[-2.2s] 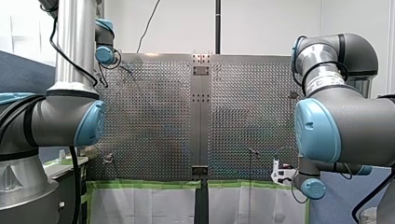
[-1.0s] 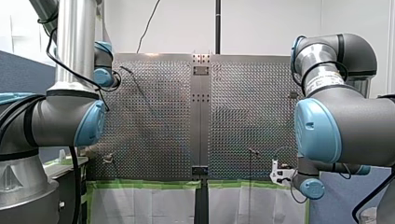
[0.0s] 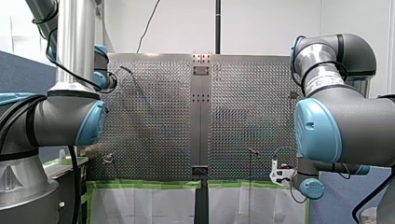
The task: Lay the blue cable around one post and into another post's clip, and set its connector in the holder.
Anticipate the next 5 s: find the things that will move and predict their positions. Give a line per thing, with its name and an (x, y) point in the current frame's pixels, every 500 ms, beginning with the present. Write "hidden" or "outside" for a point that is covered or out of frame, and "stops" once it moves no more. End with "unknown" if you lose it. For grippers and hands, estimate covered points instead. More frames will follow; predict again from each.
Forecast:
robot's left gripper: (112, 82) (114, 77) (114, 77) (115, 76) (116, 73) (114, 72) (116, 71) (127, 69) (137, 75) (151, 90) (165, 98)

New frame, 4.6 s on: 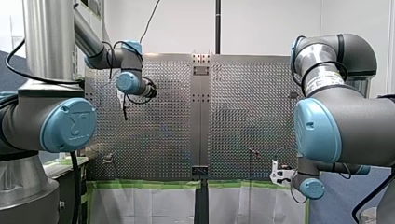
robot's left gripper: (154, 92) (168, 100) (183, 107) (201, 107) (219, 108) (221, 120) (223, 132) (224, 146) (225, 160) (227, 172) (227, 188)

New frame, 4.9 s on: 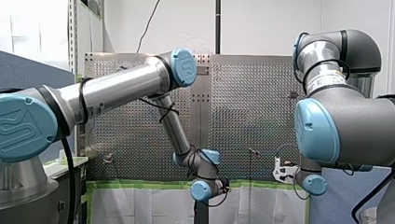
robot's left gripper: (227, 185) (224, 202) (223, 200) (224, 188) (224, 181) (224, 185) (225, 177) (226, 178) (227, 178) (229, 175) (231, 167)
robot's right gripper: (289, 168) (289, 169) (289, 169) (289, 169) (288, 169) (288, 169) (288, 169) (289, 168) (289, 168) (289, 168) (297, 167)

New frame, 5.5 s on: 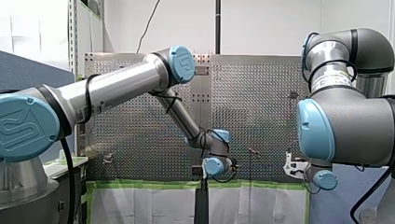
robot's left gripper: (234, 164) (234, 162) (233, 158) (232, 157) (229, 154) (228, 152) (228, 153) (233, 157) (240, 157) (247, 157) (247, 152)
robot's right gripper: (299, 164) (299, 162) (297, 159) (297, 156) (298, 161) (297, 159) stops

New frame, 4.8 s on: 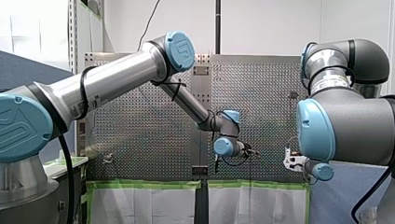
robot's left gripper: (249, 151) (246, 156) (246, 156) (246, 156) (242, 161) (237, 160) (236, 166) (236, 164) (234, 168) stops
robot's right gripper: (296, 158) (295, 158) (295, 158) (295, 158) (294, 161) (294, 162) (293, 154) (292, 154) (287, 158) stops

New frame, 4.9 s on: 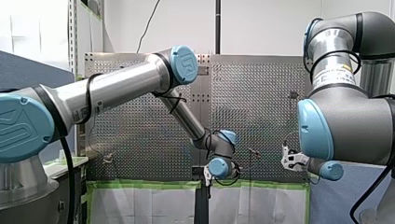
robot's left gripper: (236, 170) (235, 169) (237, 169) (239, 166) (243, 161) (244, 159) (245, 157) (245, 159) (242, 157) (241, 154) (238, 153)

